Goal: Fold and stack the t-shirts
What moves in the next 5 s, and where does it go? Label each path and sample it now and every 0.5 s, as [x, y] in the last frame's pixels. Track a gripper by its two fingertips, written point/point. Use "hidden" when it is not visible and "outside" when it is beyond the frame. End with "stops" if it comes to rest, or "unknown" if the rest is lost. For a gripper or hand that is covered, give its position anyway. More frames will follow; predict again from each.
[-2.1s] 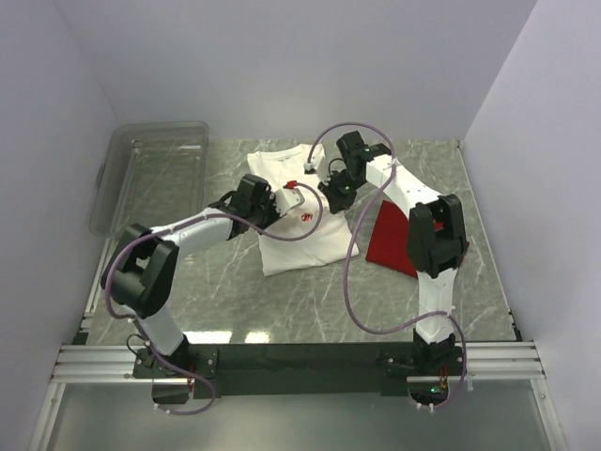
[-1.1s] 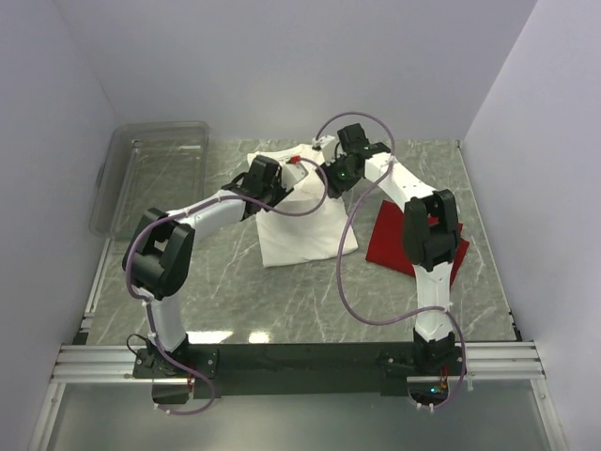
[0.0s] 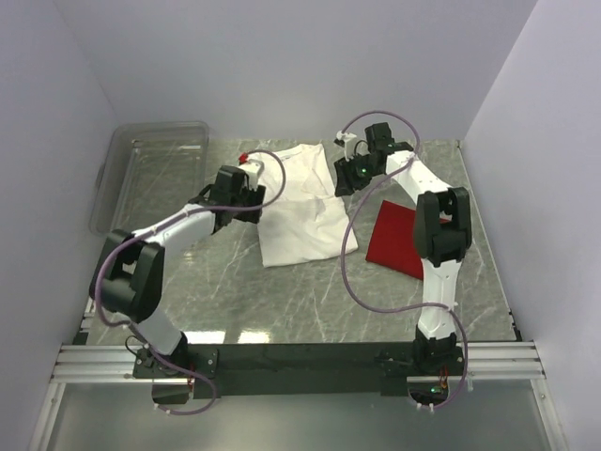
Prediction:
white t-shirt: [300, 207] [300, 207] [300, 207] [300, 206] [298, 205] [297, 201] [294, 197] stops
robot's left gripper: [246, 209]/[262, 213] [247, 206]/[261, 208] [254, 207]/[262, 207] [259, 207]/[259, 207] [257, 204]/[257, 204] [255, 192]/[255, 192] [252, 175]/[252, 175] [249, 182]/[249, 182] [230, 180]/[246, 177] [238, 247]/[252, 242] [251, 244]/[263, 240]
robot's right gripper: [336, 195]/[344, 190] [335, 194]/[343, 191] [335, 195]/[342, 192] [336, 198]/[339, 198] [334, 194]/[334, 194] [334, 181]/[334, 181] [336, 164]/[336, 164] [331, 163]/[333, 163] [339, 205]/[347, 201] [348, 226]/[355, 220] [346, 230]/[353, 223]

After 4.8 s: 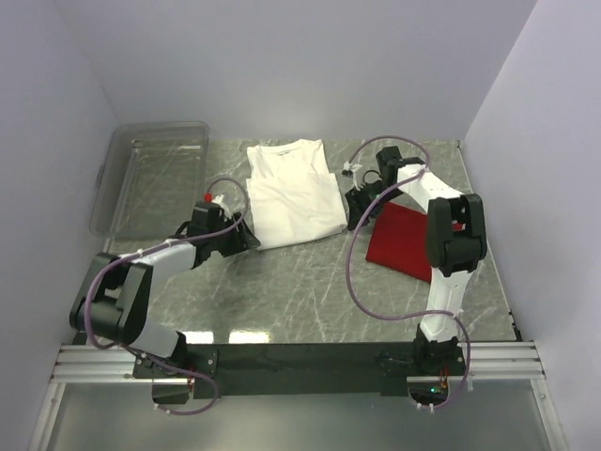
white t-shirt: [293, 195] [293, 195] [293, 195] [295, 197] [302, 204] [304, 206] [304, 206] [304, 206] [304, 206] [304, 209] [309, 241]
robot's left gripper: [246, 248]/[259, 243] [255, 242]/[264, 239] [259, 240]/[262, 240] [259, 239]/[259, 239] [254, 255]/[254, 255] [251, 253]/[251, 253] [264, 234]/[274, 247] [270, 255]/[273, 268] [273, 252]/[276, 264] [275, 255]/[275, 255] [284, 294]/[284, 294]
robot's right gripper: [348, 229]/[355, 223] [341, 233]/[348, 226] [343, 227]/[344, 226] [350, 235]/[350, 235] [357, 249]/[357, 249] [361, 246]/[366, 234] [363, 263]/[360, 240] [353, 265]/[347, 244] [351, 255]/[347, 238] [348, 245]/[348, 245] [360, 268]/[360, 268]

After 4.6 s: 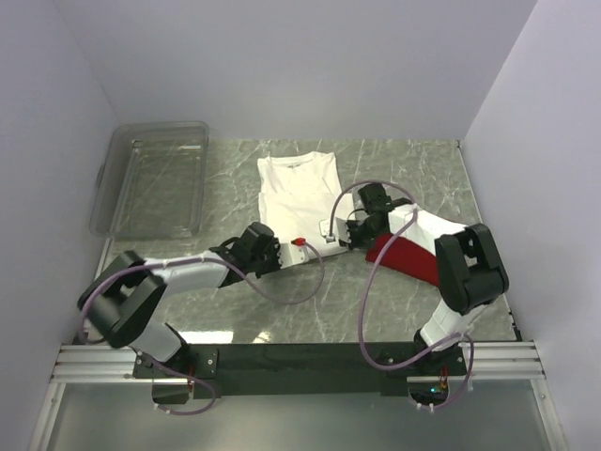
white t-shirt: [303, 210] [311, 251] [310, 250] [307, 233] [307, 221] [307, 212] [303, 210] [302, 212] [302, 226] stops
robot's left gripper: [275, 260]/[275, 260] [289, 314]/[289, 314] [273, 258]/[273, 258] [257, 218]/[257, 218] [261, 202]/[261, 202] [266, 194]/[266, 194] [254, 191]/[254, 191] [253, 203]/[253, 203] [254, 220]/[254, 220] [261, 225]/[261, 225] [278, 194]/[278, 194]
robot's right gripper: [349, 246]/[349, 246] [366, 282]/[366, 282] [352, 241]/[352, 241] [326, 199]/[326, 199] [330, 192]/[330, 192] [334, 188]/[334, 188] [330, 188]/[330, 188] [332, 217]/[332, 217] [325, 259]/[325, 259] [331, 253]/[331, 253] [337, 220]/[337, 220]

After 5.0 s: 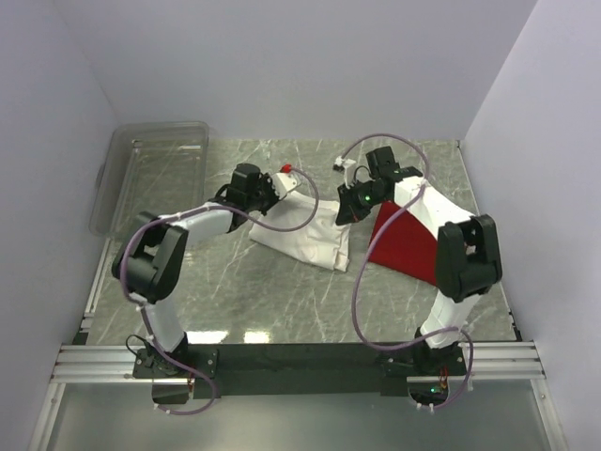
white t-shirt: [303, 231] [305, 215] [310, 207] [310, 207] [310, 207] [306, 214] [307, 222] [307, 230] [306, 233] [303, 229] [302, 228]
robot's left gripper: [278, 195]/[278, 195] [284, 180]/[284, 180] [272, 149]/[289, 159] [264, 166]/[276, 171] [276, 205]/[281, 207] [273, 224]/[279, 225] [270, 241]/[282, 242] [281, 220]/[286, 219] [270, 218]/[274, 217] [265, 201]/[273, 200] [268, 227]/[275, 226]
robot's right gripper: [337, 222]/[337, 222] [342, 205]/[342, 205] [347, 197]/[363, 195] [337, 189]/[339, 188] [319, 221]/[319, 221] [329, 236]/[329, 236] [334, 236]/[334, 236] [314, 238]/[314, 238] [321, 239]/[321, 239] [321, 217]/[321, 217] [326, 211]/[326, 211]

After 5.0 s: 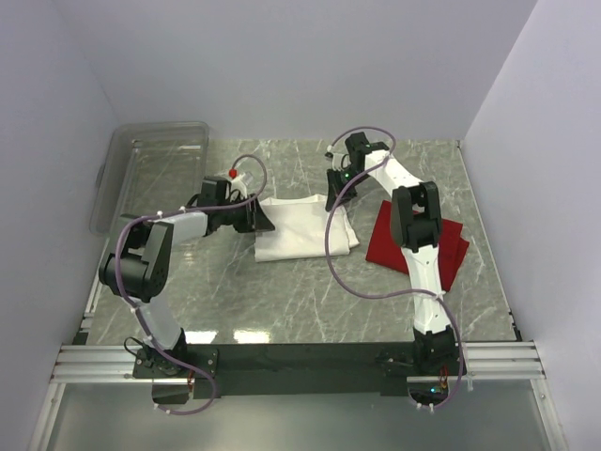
white t-shirt: [302, 228] [302, 227] [302, 226] [302, 226] [301, 226] [303, 228] [331, 228] [371, 225] [398, 229] [410, 239] [421, 249]
robot's left gripper: [268, 229]/[274, 228] [263, 237]/[270, 236] [245, 198]/[261, 200] [213, 217]/[237, 222] [211, 226]/[235, 231] [211, 227]/[236, 232] [212, 227]/[236, 232] [214, 230]/[238, 235] stops
robot's right gripper: [327, 210]/[327, 210] [335, 199]/[337, 199] [345, 202]/[358, 199] [337, 236]/[354, 235] [324, 237]/[341, 237] [330, 236]/[330, 236] [348, 219]/[348, 219] [398, 215]/[398, 215] [440, 232]/[440, 232] [440, 271]/[459, 269] [456, 226]/[481, 227]

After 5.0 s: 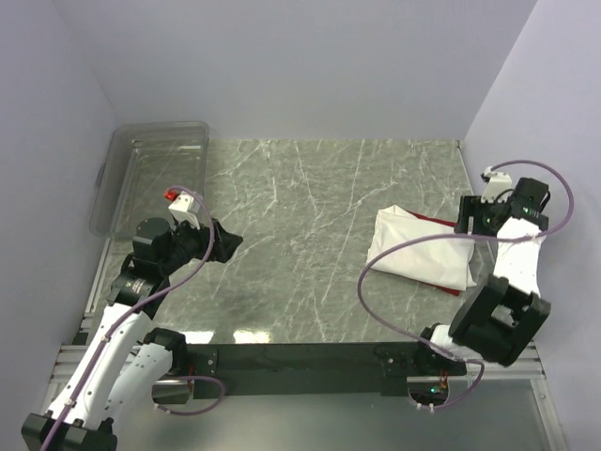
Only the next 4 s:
robot's left gripper: [218, 231]/[241, 237] [220, 233]/[243, 238] [220, 234]/[243, 239] [221, 234]/[244, 240] [209, 228]/[237, 232] [197, 228]/[227, 227] [195, 228]/[225, 226] [187, 231]/[219, 228] [187, 231]/[218, 227]
robot's right gripper: [456, 229]/[481, 230] [454, 230]/[478, 234] [459, 238]/[463, 239] [464, 227]/[478, 227] [446, 224]/[463, 220] [448, 209]/[487, 204] [439, 228]/[472, 233] [446, 225]/[479, 233] [446, 226]/[479, 235]

